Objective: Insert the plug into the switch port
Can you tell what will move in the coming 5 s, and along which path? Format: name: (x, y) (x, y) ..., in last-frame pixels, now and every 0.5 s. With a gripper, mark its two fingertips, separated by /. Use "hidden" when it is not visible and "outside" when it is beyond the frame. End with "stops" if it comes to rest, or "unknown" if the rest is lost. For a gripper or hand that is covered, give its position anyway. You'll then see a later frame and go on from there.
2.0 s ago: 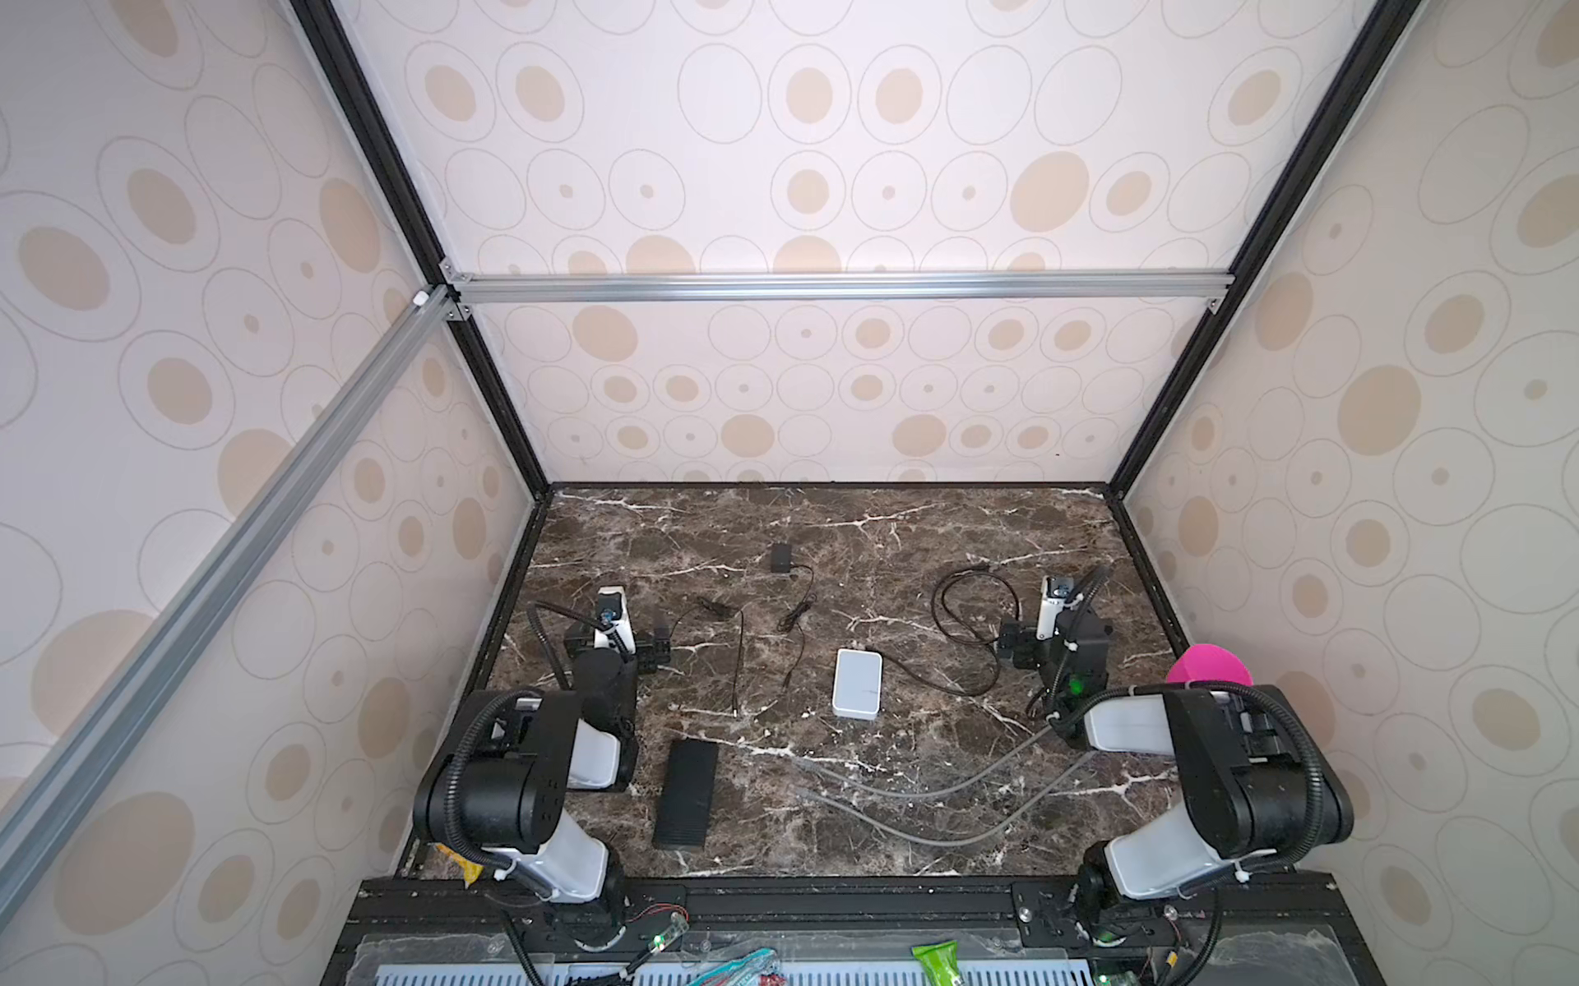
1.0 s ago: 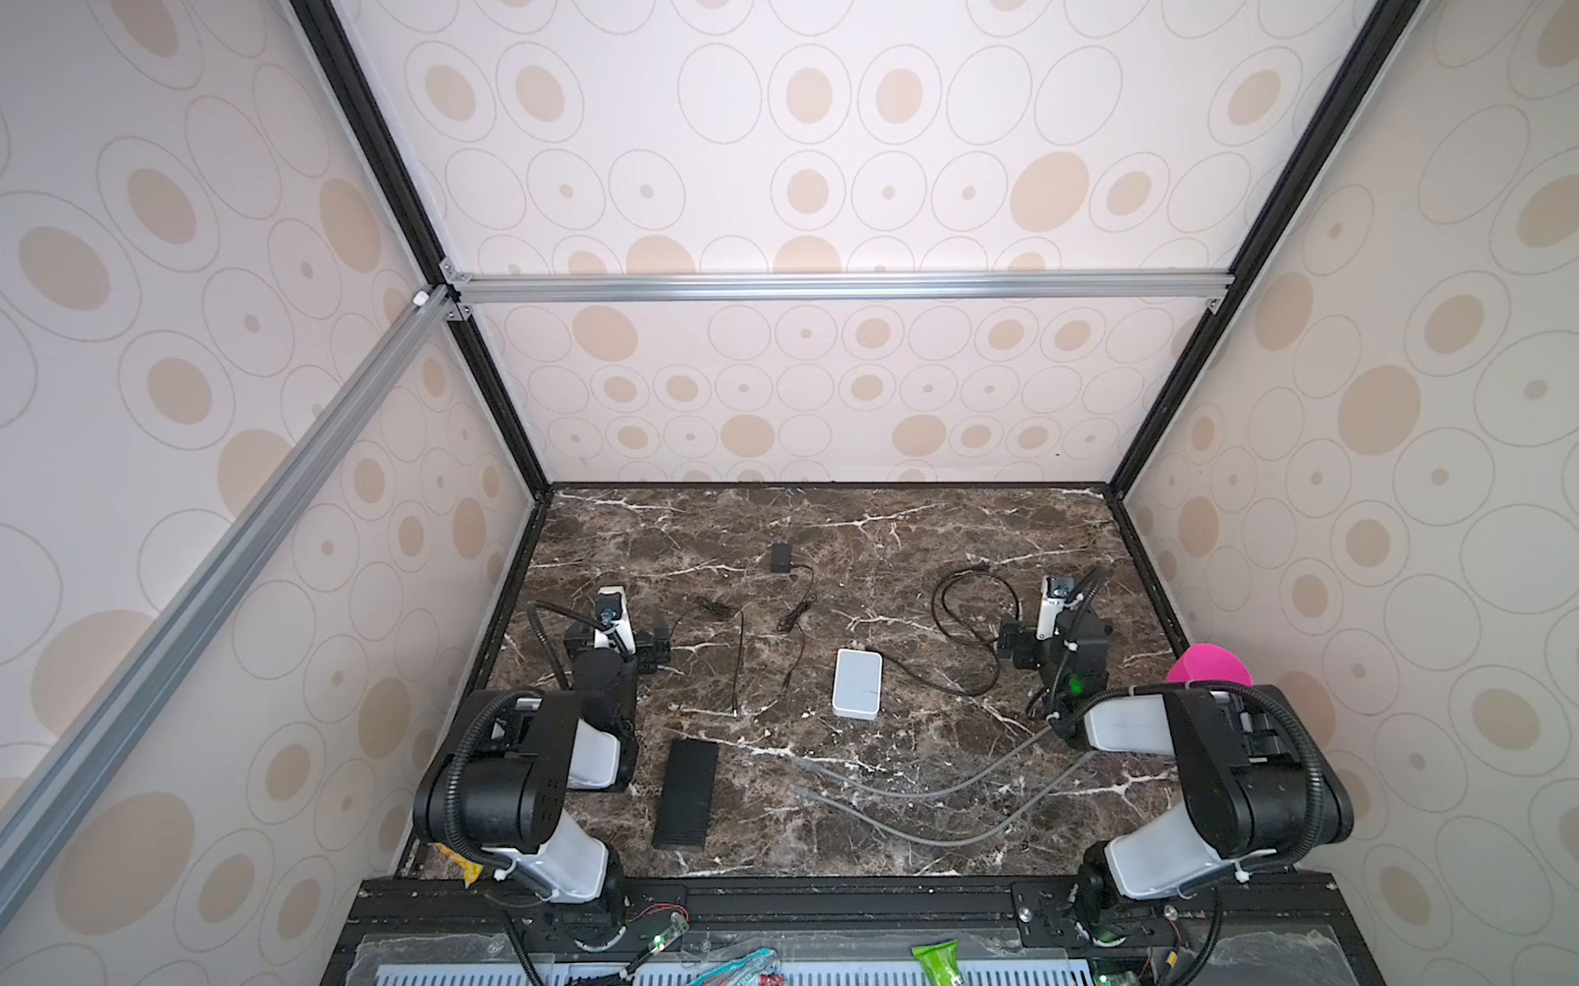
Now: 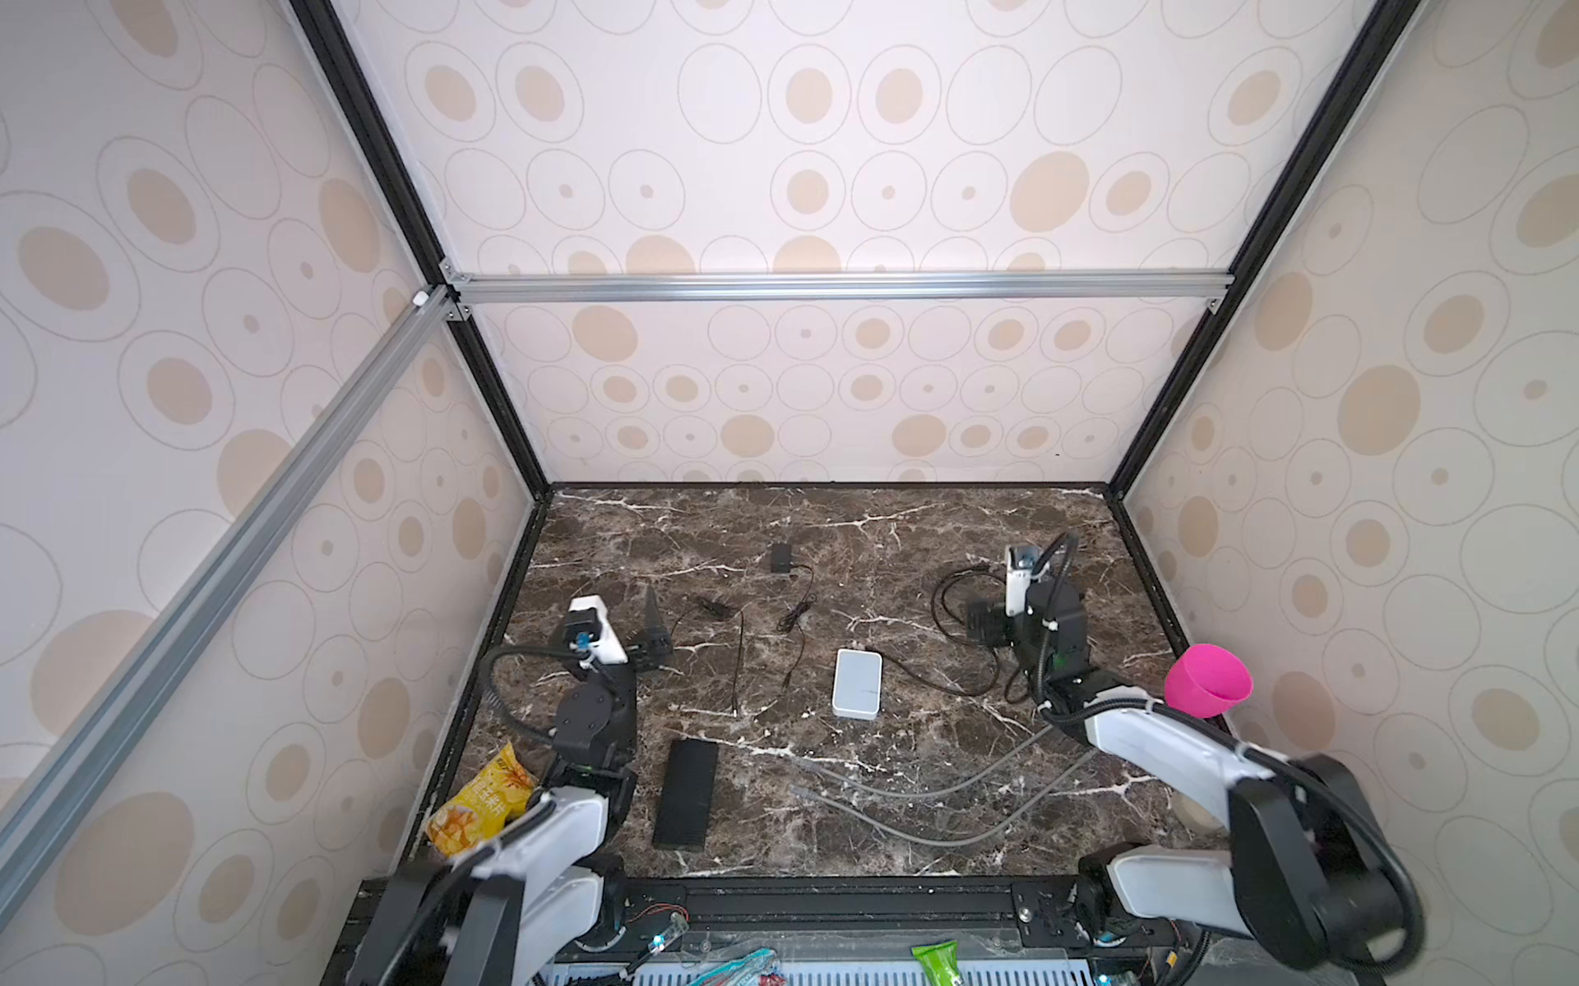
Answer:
robot's left gripper: (575, 596)/(642, 583) (707, 586)/(762, 591) (704, 649)/(755, 646) (694, 659)/(744, 653) (678, 662)/(725, 651) (667, 668)/(710, 655) (665, 669)/(707, 655) (665, 669)/(708, 654) (683, 676)/(726, 660) (745, 648)/(774, 643) (766, 654)/(778, 652)
robot's right gripper: (973, 579)/(1036, 574) (893, 673)/(940, 654) (849, 745)/(879, 704) (841, 770)/(855, 737) (808, 735)/(832, 708) (737, 685)/(757, 683) (720, 683)/(734, 683) (727, 675)/(727, 675) (736, 637)/(736, 637) (772, 621)/(772, 621) (767, 612)/(767, 612)

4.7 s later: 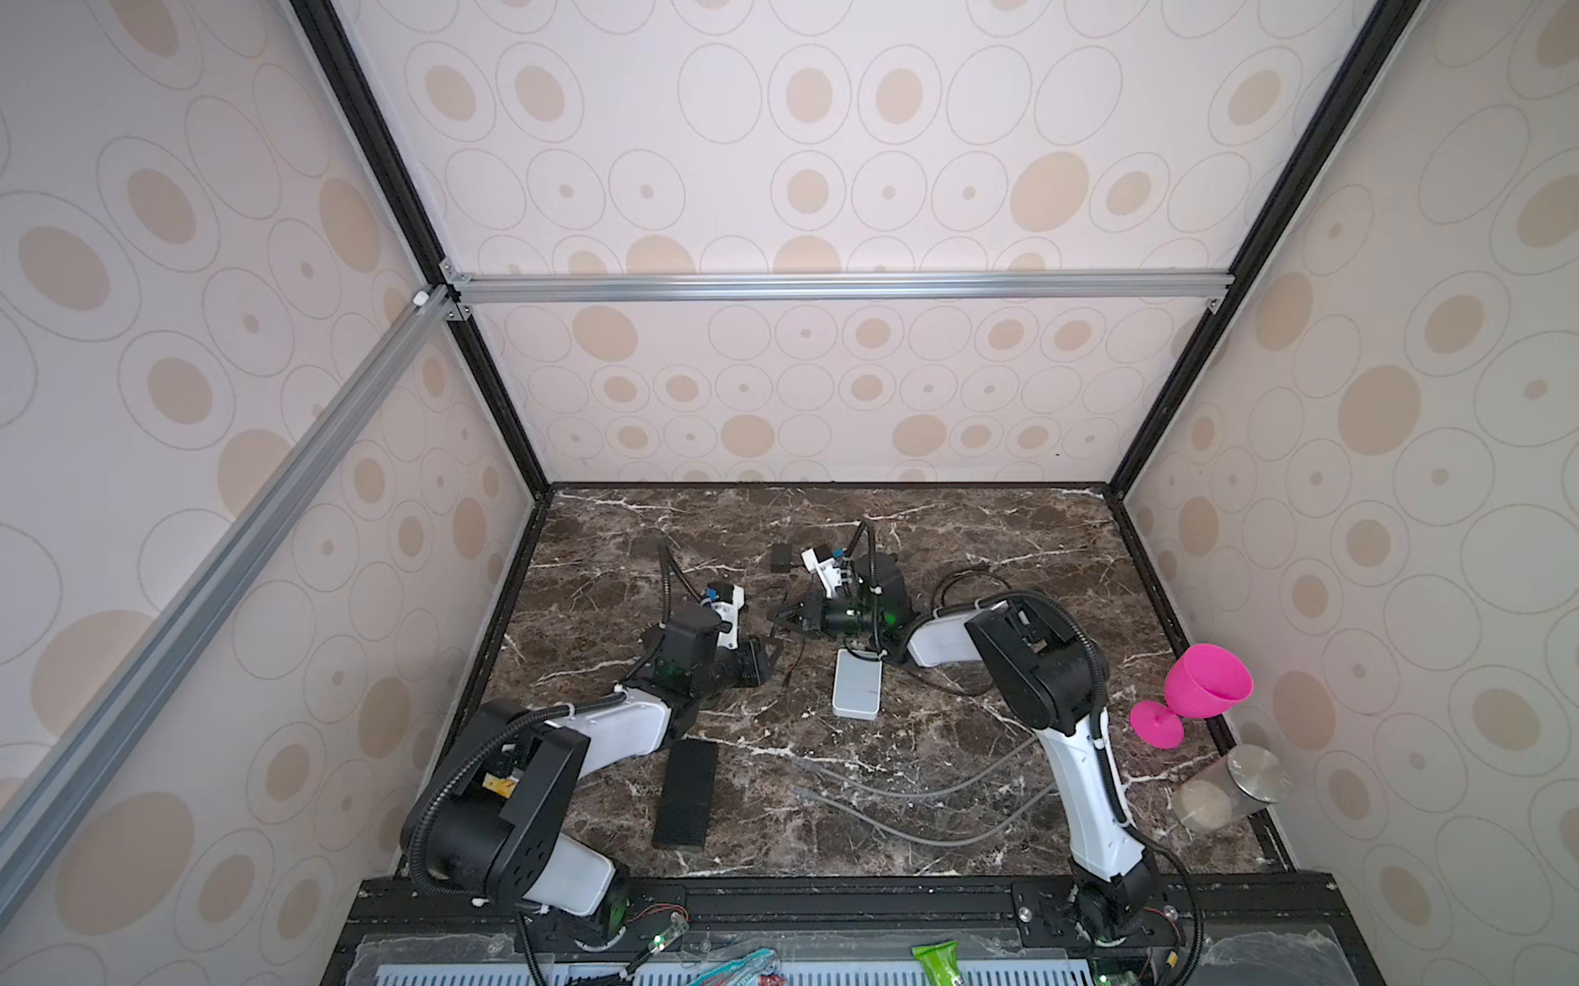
robot's left gripper: (763, 646)/(781, 644) (766, 655)/(777, 653) (769, 654)/(775, 654) (773, 655)/(773, 655) (768, 651)/(768, 651) (738, 665)/(768, 662) (718, 673)/(749, 670) (715, 674)/(747, 670) (722, 649)/(753, 657) (742, 703)/(770, 716) (762, 701)/(780, 711)
robot's right gripper: (768, 616)/(768, 616) (766, 610)/(766, 610) (762, 613)/(762, 613) (762, 618)/(762, 618) (772, 630)/(779, 636) (781, 648)/(788, 650) (773, 656)/(782, 657) (767, 648)/(767, 648) stops

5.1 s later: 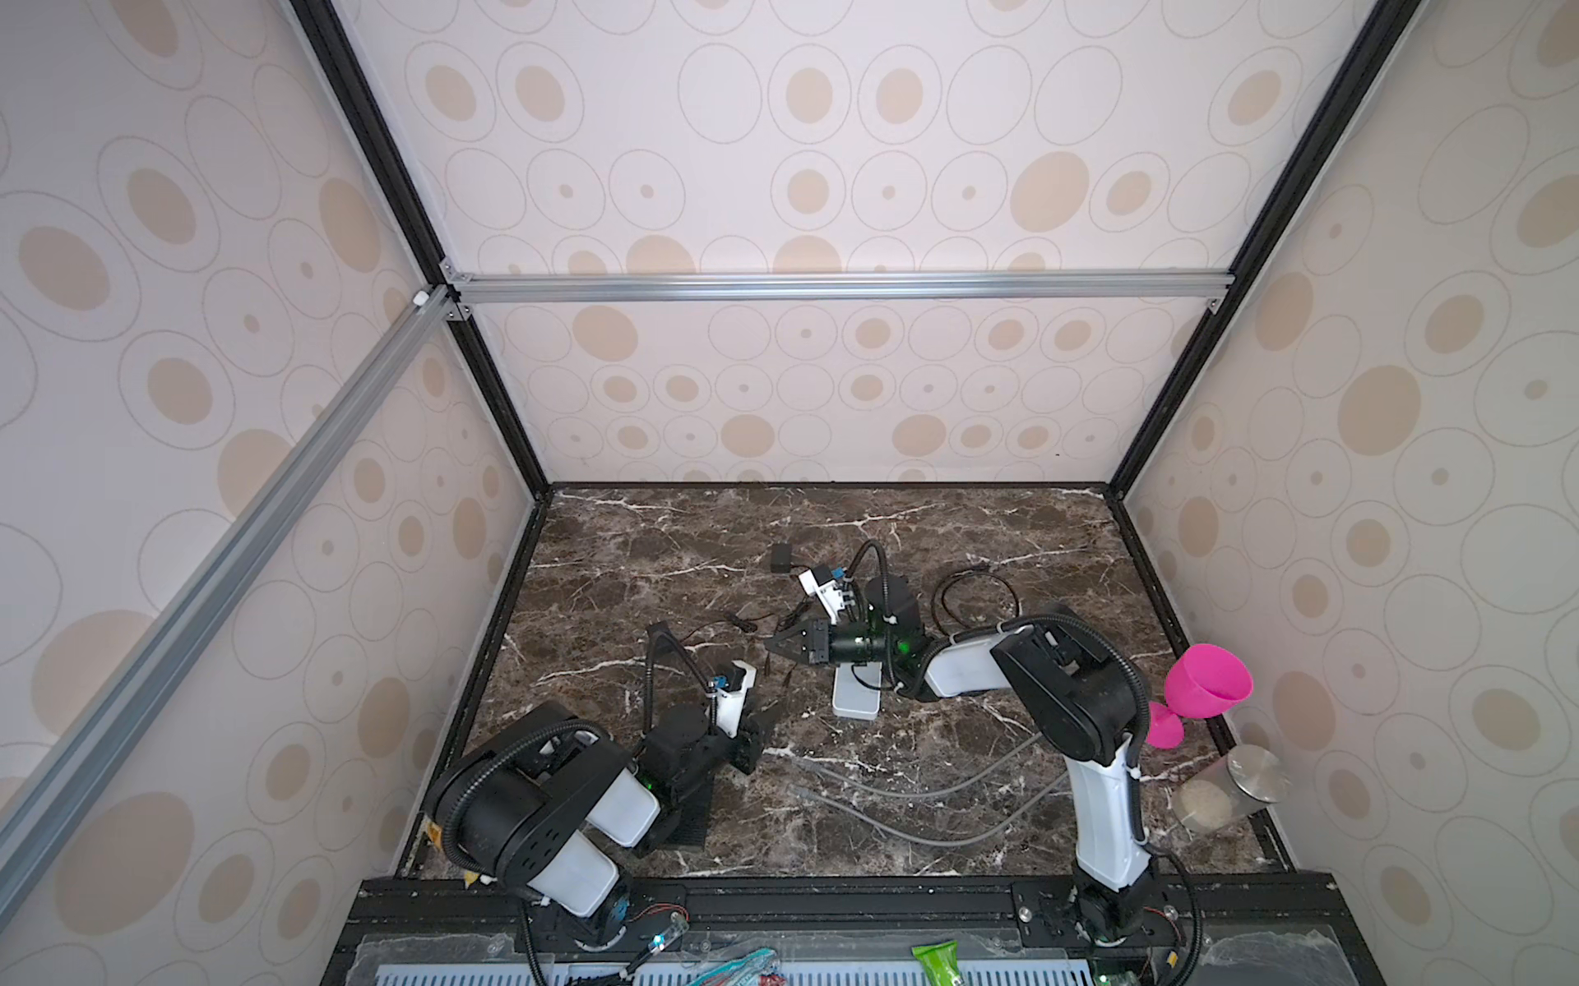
robot's left gripper: (768, 701)/(783, 710) (772, 695)/(780, 700) (772, 697)/(779, 700) (776, 696)/(780, 698) (769, 692)/(780, 697) (773, 693)/(774, 693) (771, 697)/(772, 697) (762, 694)/(763, 694) stops
robot's right gripper: (767, 647)/(767, 647) (765, 659)/(765, 659) (765, 660)/(765, 660) (761, 661)/(761, 661) (761, 662)/(761, 662) (760, 661)/(760, 661) (761, 663)/(761, 663) (763, 666)/(763, 666) (765, 667)/(765, 667) (766, 666)/(766, 666) (784, 672)/(792, 670)

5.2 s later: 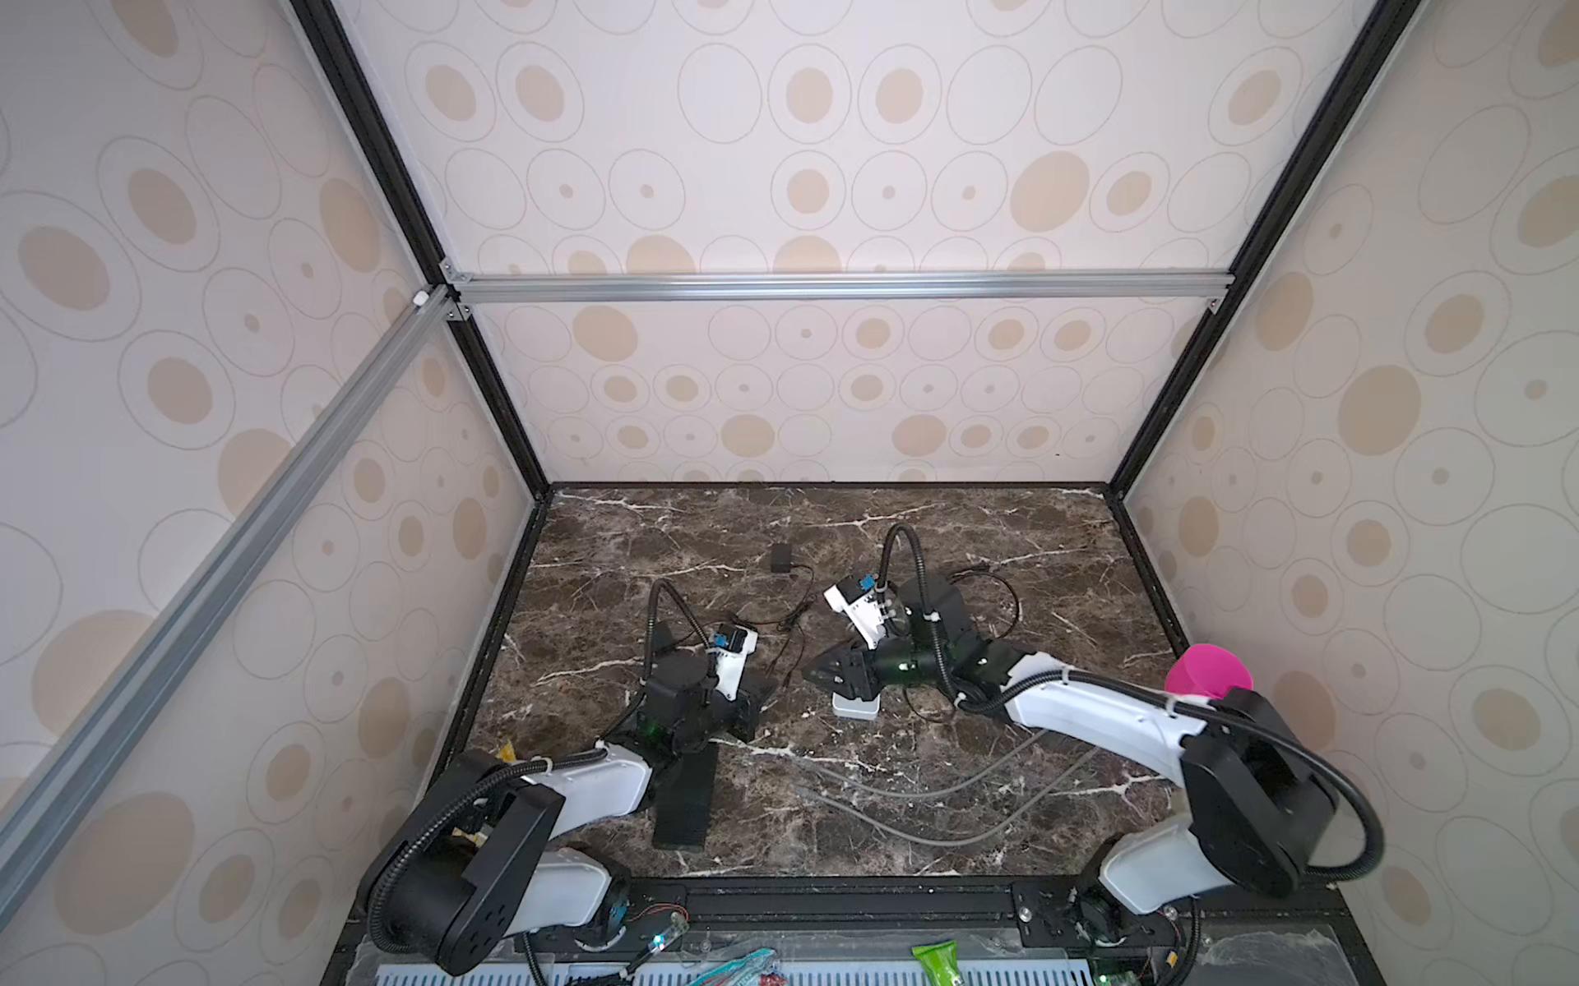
black power adapter with cable and plug: (720, 656) (737, 671) (753, 687) (764, 694) stops
robot's left gripper: (777, 684)/(777, 684) (818, 725)/(818, 725) (840, 770)/(840, 770) (848, 774)/(848, 775) (844, 776)/(845, 776) (844, 776)/(845, 776) (845, 776)/(845, 777) (845, 776)/(845, 777) (844, 777)/(845, 777) (844, 777)/(844, 777) (770, 692)/(815, 732)
robot's right gripper: (806, 672)/(815, 664) (848, 714)/(853, 697) (841, 755)/(839, 729) (865, 766)/(861, 735) (859, 766)/(855, 748) (854, 753)/(851, 741) (852, 755)/(848, 744) (852, 752)/(849, 745) (854, 755)/(850, 746) (853, 752)/(851, 748) (831, 731)/(831, 730)

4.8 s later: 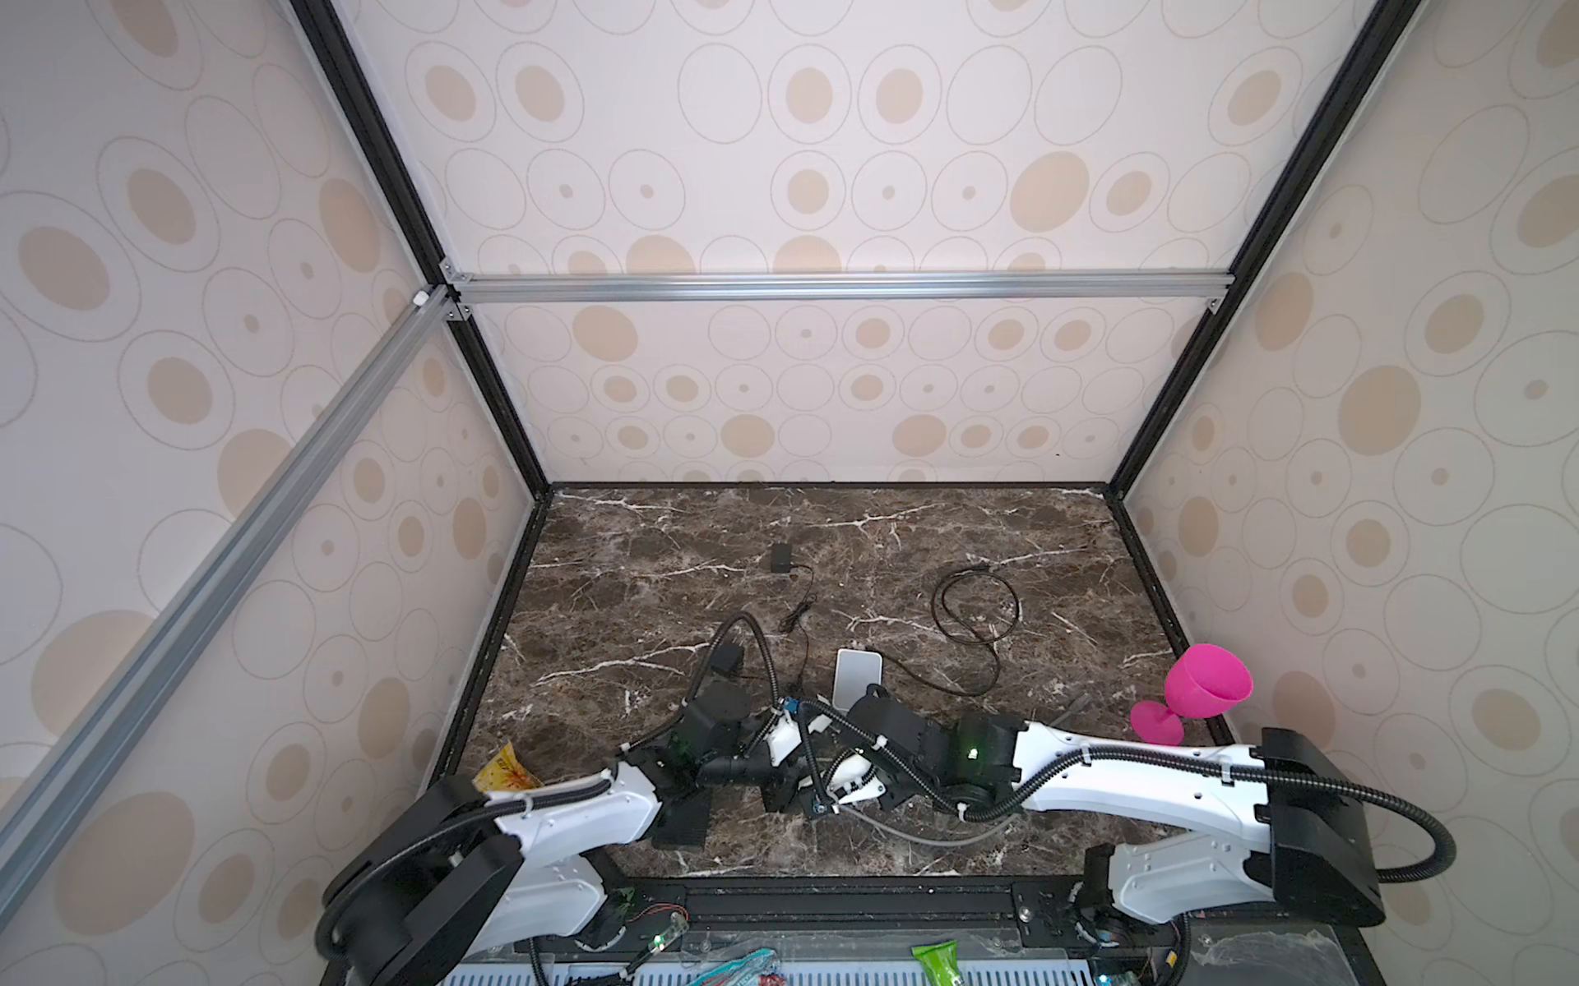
black network switch: (686, 791) (686, 791) (686, 791) (697, 788) (706, 783) (714, 761) (727, 699) (699, 754) (696, 781) stops
robot's left gripper: (830, 744)/(845, 783) (682, 668)/(740, 666) (676, 733)/(738, 715) (661, 781)/(723, 761) (684, 769)/(730, 758) (690, 761)/(732, 756) (728, 634)/(765, 655) (719, 721)/(734, 763) (714, 753)/(718, 796) (710, 749)/(717, 792) (713, 712)/(733, 777)
robot's right gripper: (851, 747)/(850, 747) (838, 734)/(838, 733) (843, 692)/(843, 692) (847, 691)/(848, 691) (847, 693)/(847, 693) (856, 698)/(857, 697) stops

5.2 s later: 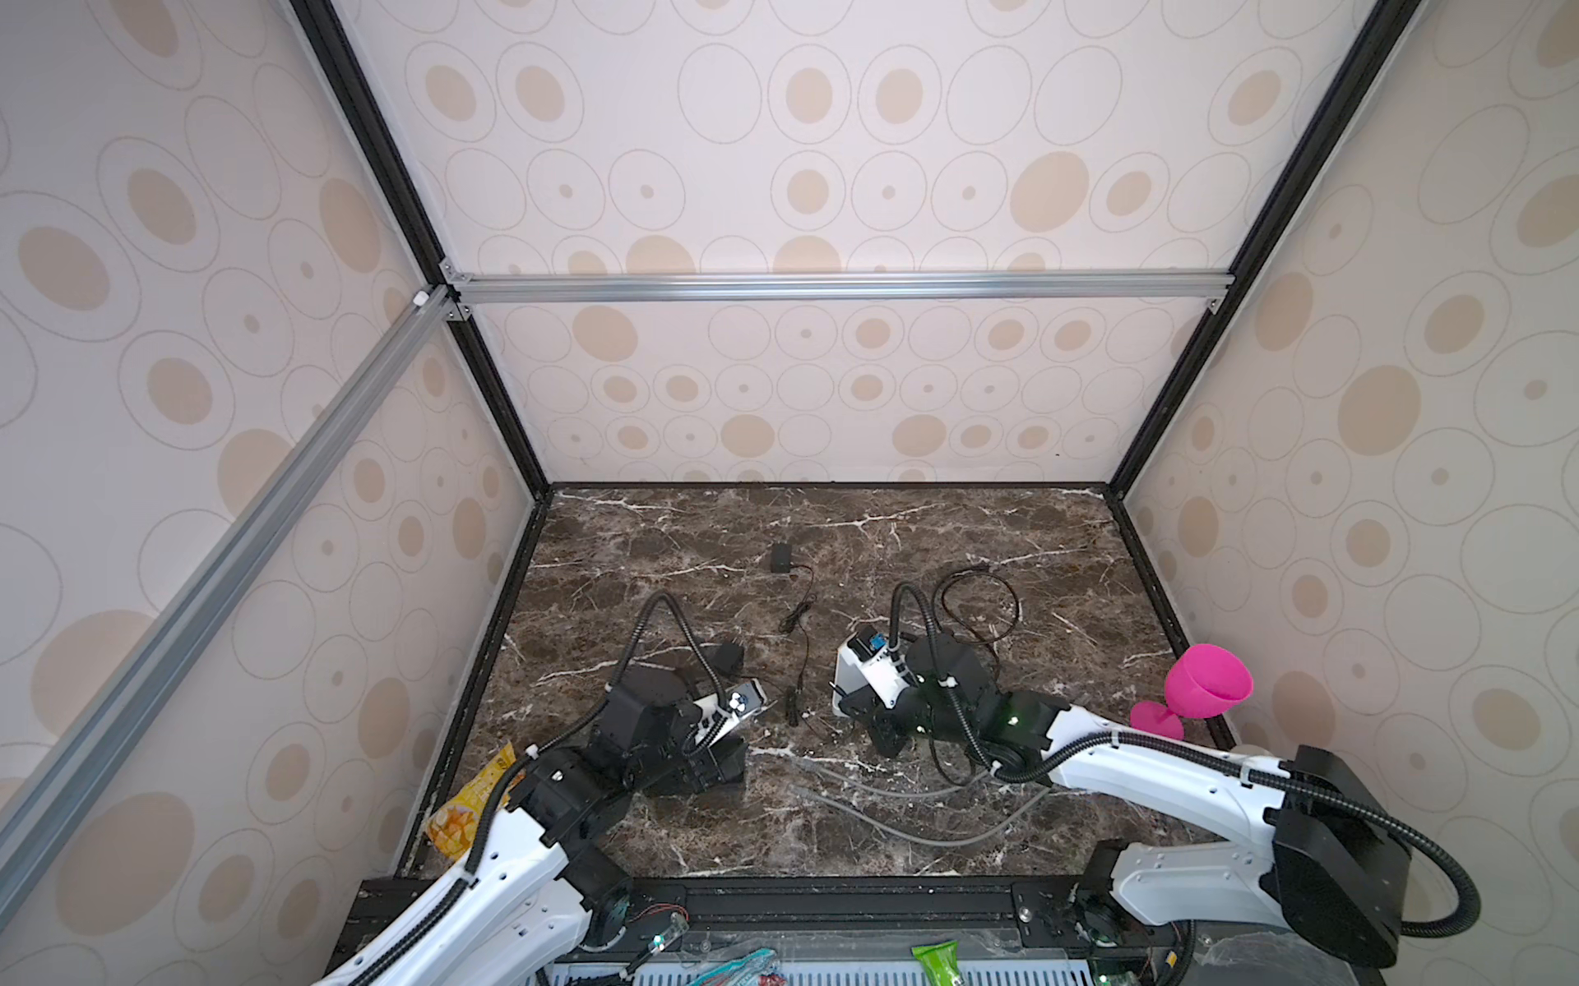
robot's left gripper: (711, 677)/(746, 738) (681, 626)/(744, 651) (676, 657)/(735, 666) (673, 655)/(732, 662) (673, 655)/(732, 661) (678, 662)/(738, 662) (687, 708)/(735, 695) (676, 728)/(722, 699) (672, 684)/(720, 664) (654, 709)/(701, 686) (661, 755)/(709, 721)
robot's right gripper: (842, 702)/(842, 702) (832, 688)/(833, 688) (829, 637)/(830, 637) (841, 658)/(841, 658) (850, 674)/(851, 674) (846, 715)/(846, 714) (812, 756)/(813, 755) (791, 756)/(791, 756) stops

